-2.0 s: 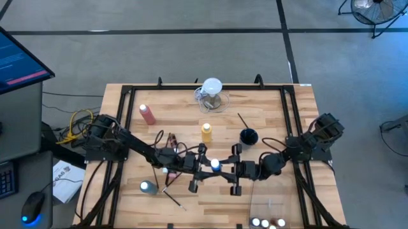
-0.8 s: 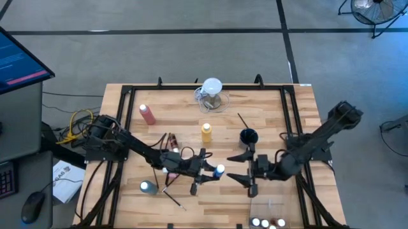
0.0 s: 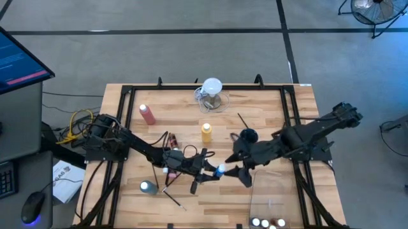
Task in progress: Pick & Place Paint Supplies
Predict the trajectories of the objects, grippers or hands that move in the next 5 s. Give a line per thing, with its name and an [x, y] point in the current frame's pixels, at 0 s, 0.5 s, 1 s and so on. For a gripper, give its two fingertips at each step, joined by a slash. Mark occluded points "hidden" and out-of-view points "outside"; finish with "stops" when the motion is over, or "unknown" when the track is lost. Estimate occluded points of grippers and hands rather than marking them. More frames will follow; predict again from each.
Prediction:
blue paint bottle: [219, 171] [219, 170] [219, 170] [219, 170] [219, 170] [219, 170] [219, 169] hidden hidden [269, 193] hidden
robot's right gripper: [223, 173]/[225, 162] [221, 175]/[223, 163] [217, 174]/[220, 162] [218, 173]/[220, 163] [219, 172]/[220, 165] [219, 171]/[220, 165] [220, 170]/[222, 164] [228, 171]/[230, 165] [250, 183]/[252, 178] [266, 194]/[269, 189] [260, 205]/[263, 199]

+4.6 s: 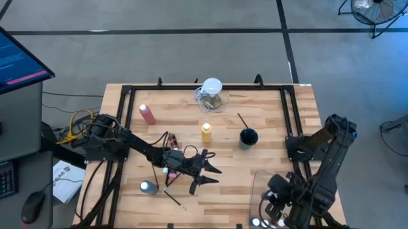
blue paint bottle: [270, 195] hidden hidden [258, 212] [258, 212] stops
robot's right gripper: [266, 196]/[269, 191] [260, 206]/[263, 200] [256, 211]/[258, 205] [256, 213]/[259, 206] [255, 214]/[258, 208] [256, 215]/[259, 209] [255, 216]/[258, 209] [253, 219]/[256, 209] [250, 211]/[254, 203] [260, 209]/[261, 205] [266, 210]/[266, 210]

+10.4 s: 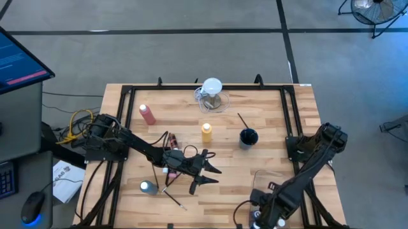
robot's left gripper: [221, 176]/[219, 182] [221, 176]/[219, 182] [217, 184]/[214, 191] [189, 181]/[189, 190] [174, 173]/[175, 181] [168, 164]/[169, 171] [175, 149]/[178, 154] [173, 134]/[175, 140] [167, 122]/[166, 128] [167, 130]/[165, 136] [175, 136]/[173, 141]
robot's right gripper: [263, 208]/[263, 208] [262, 187]/[262, 187] [244, 175]/[244, 175] [222, 175]/[222, 175] [202, 162]/[202, 162] [197, 159]/[197, 159] [198, 177]/[198, 177] [217, 164]/[217, 164] [227, 167]/[227, 167] [229, 172]/[229, 172] [229, 172]/[229, 172]

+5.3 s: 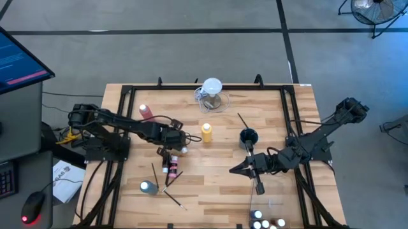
robot's left gripper: [177, 135]/[175, 140] [180, 132]/[177, 137] [182, 125]/[182, 130] [179, 110]/[180, 117] [188, 131]/[185, 138] [179, 134]/[175, 141] [179, 135]/[173, 141] [180, 136]/[175, 142] [178, 139]/[174, 145] [179, 139]/[178, 143] [192, 146]/[191, 151]

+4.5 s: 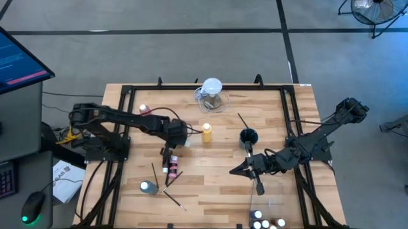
brown paint bottle: [180, 141] [189, 147] [201, 159] [209, 167] stops
robot's left gripper: [179, 139]/[178, 143] [192, 146]/[191, 151] [207, 169]/[205, 174] [214, 167]/[213, 172] [209, 169]/[209, 174] stops
robot's right gripper: [230, 173]/[230, 173] [230, 173]/[230, 173] [225, 174]/[224, 171] [224, 175]/[222, 162] [221, 165]/[222, 156] [215, 170]/[217, 161] [209, 175]/[211, 162] [207, 173]/[209, 161] stops

